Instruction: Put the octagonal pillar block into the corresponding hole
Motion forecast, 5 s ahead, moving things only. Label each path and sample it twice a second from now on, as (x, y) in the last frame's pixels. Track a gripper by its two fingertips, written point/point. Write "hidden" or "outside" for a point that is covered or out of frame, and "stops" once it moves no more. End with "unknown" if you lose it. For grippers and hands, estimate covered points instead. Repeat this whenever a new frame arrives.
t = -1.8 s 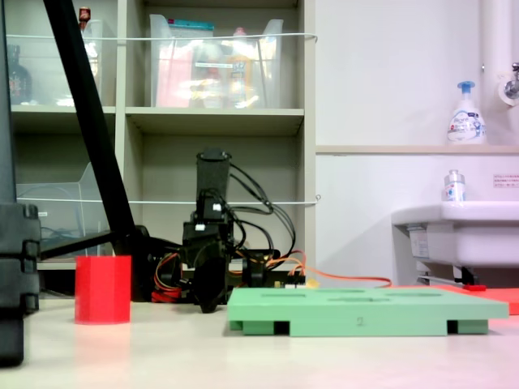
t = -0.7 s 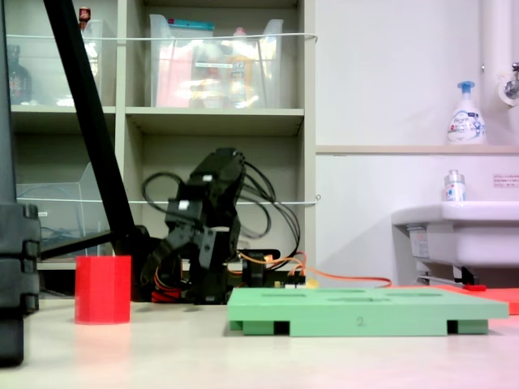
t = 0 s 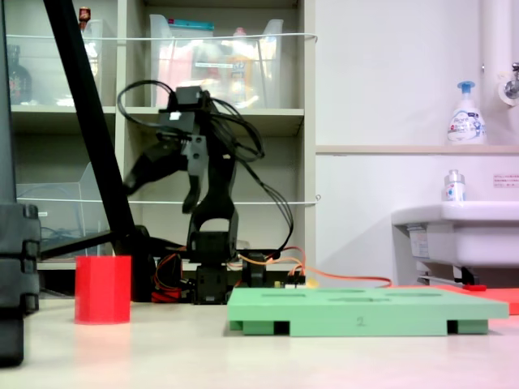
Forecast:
red octagonal block: (103, 289) (103, 289) (103, 289) (106, 287) (120, 269) (184, 213) (285, 233) (333, 255) (387, 261) (411, 263) (412, 263)
black robot gripper: (126, 193)/(187, 211) (80, 198)/(159, 246) (50, 244)/(143, 287) (58, 263)/(141, 290) (91, 251)/(155, 263) (160, 198)/(222, 209) (259, 223)/(318, 224) (304, 247)/(365, 243) (355, 261)/(418, 249) (377, 267)/(439, 251) (378, 267)/(440, 252)

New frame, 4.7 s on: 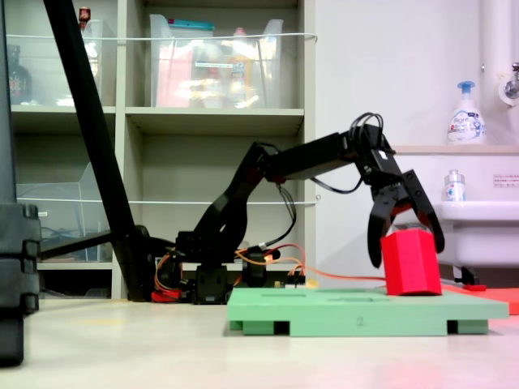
red octagonal block: (411, 263) (412, 263) (409, 257) (400, 250) (397, 256) (406, 262) (416, 263) (417, 267) (416, 273) (414, 281) (412, 287)
black robot gripper: (377, 267)/(440, 252) (378, 267)/(440, 252) (371, 256)/(434, 246) (363, 245)/(426, 236) (363, 248)/(425, 240) (375, 252)/(437, 240) (387, 253)/(448, 240) (392, 254)/(451, 243) (387, 252)/(448, 245) (357, 222)/(435, 228) (325, 205)/(410, 220)

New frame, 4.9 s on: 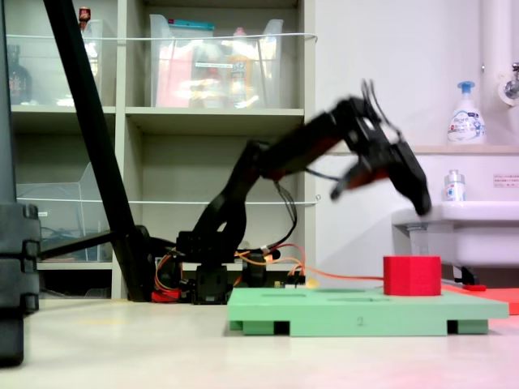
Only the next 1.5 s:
black robot gripper: (333, 198)/(424, 214) (291, 235)/(351, 247) (248, 272)/(279, 279) (206, 309)/(206, 312)

